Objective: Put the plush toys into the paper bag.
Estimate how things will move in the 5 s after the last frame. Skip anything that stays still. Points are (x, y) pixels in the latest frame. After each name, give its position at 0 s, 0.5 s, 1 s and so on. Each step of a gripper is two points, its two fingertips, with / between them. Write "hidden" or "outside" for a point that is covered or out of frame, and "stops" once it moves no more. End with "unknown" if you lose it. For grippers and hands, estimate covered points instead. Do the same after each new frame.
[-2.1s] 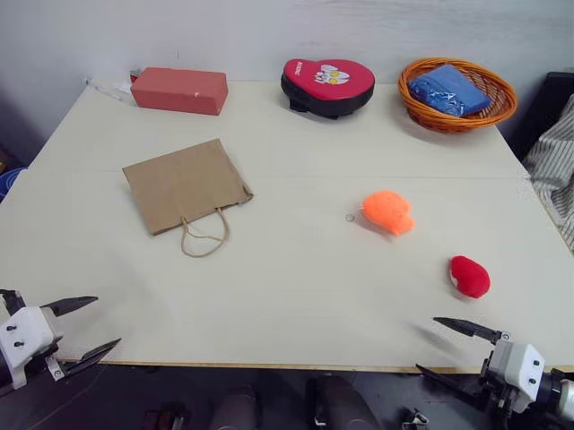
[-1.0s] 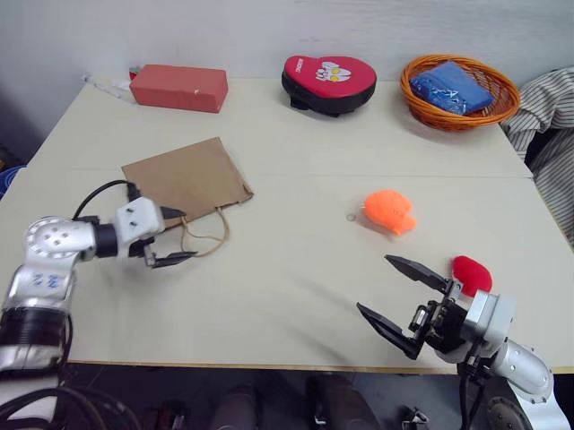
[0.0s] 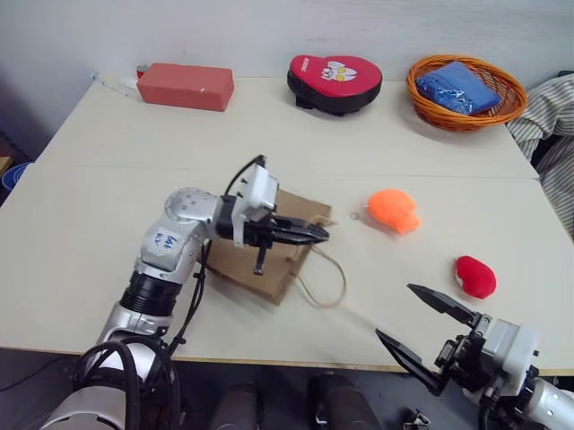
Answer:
orange plush toy: (389, 211) (389, 211) (389, 211) (389, 211) (389, 211) (389, 211) (389, 211) (389, 211) (390, 209) (387, 206) (346, 230)
left gripper: (327, 233)/(329, 238) (331, 240)/(332, 245) (326, 237)/(326, 242) (326, 219)/(326, 224) (307, 170)/(307, 176) (301, 164)/(301, 170) (306, 191)/(306, 195) (305, 202)/(305, 207) (304, 210)/(304, 215) stops
right gripper: (406, 285)/(375, 330) (329, 252)/(317, 265) (300, 255)/(299, 260) (289, 254)/(287, 259) (285, 250)/(283, 255) (298, 244)/(297, 248) (340, 233)/(333, 243) (381, 216)/(361, 235) (410, 200)/(384, 223) (390, 198)/(380, 206) (360, 220)/(341, 236)

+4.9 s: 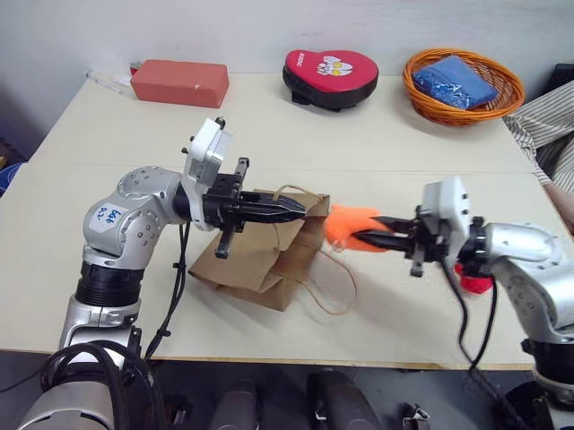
orange plush toy: (355, 228) (311, 236) (284, 247) (293, 250) (294, 248) (293, 247) (293, 247) (294, 248) (288, 242) stops
red plush toy: (472, 276) (472, 276) (472, 276) (472, 276) (472, 276) (472, 276) (439, 254) (316, 249) (275, 261) (271, 262) (263, 255)
left gripper: (307, 209)/(307, 214) (310, 209)/(310, 215) (315, 210)/(315, 216) (314, 210)/(314, 215) (309, 212)/(309, 218) (317, 215)/(317, 220) (314, 211)/(314, 217) (315, 211)/(315, 216) (318, 209)/(318, 214) (315, 203)/(315, 209) (309, 191)/(309, 196)
right gripper: (370, 218)/(351, 235) (316, 227)/(304, 243) (288, 232)/(283, 251) (353, 231)/(339, 269) (539, 288)/(493, 312) (512, 270)/(472, 289) (441, 252)/(434, 262) (317, 242)/(308, 254) (277, 245)/(271, 260) (324, 236)/(315, 272) (368, 279)/(353, 290)

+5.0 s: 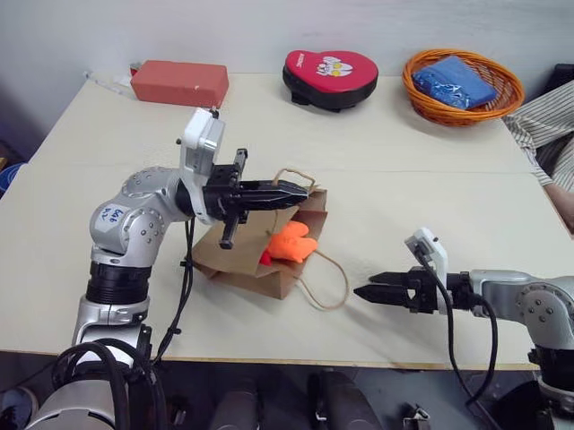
brown paper bag: (262, 242) (261, 242) (277, 228) (293, 213) (300, 208) (302, 208) (298, 207) (299, 205) (294, 224) (296, 240) (300, 238)
orange plush toy: (290, 243) (293, 243) (299, 222) (304, 201) (308, 193) (310, 193) (302, 191) (302, 189) hidden (310, 232) hidden
red plush toy: (263, 255) (266, 256) (280, 241) (293, 226) (301, 220) (303, 220) (292, 219) (291, 218) hidden hidden hidden
left gripper: (309, 191)/(309, 196) (302, 190)/(302, 195) (292, 175)/(292, 180) (281, 159)/(282, 165) (261, 159)/(269, 178) (240, 192)/(261, 224) (273, 204)/(305, 233) (273, 207)/(300, 227) (261, 225)/(269, 231) (250, 226)/(253, 231) (246, 216)/(250, 233)
right gripper: (368, 279)/(353, 290) (314, 289)/(313, 292) (318, 248)/(317, 251) (321, 206)/(321, 209) (326, 206)/(325, 211) (317, 236)/(316, 240) (295, 245)/(294, 250) (291, 248)/(290, 251) (306, 255)/(305, 258) (377, 272)/(377, 276) (402, 277)/(402, 281)

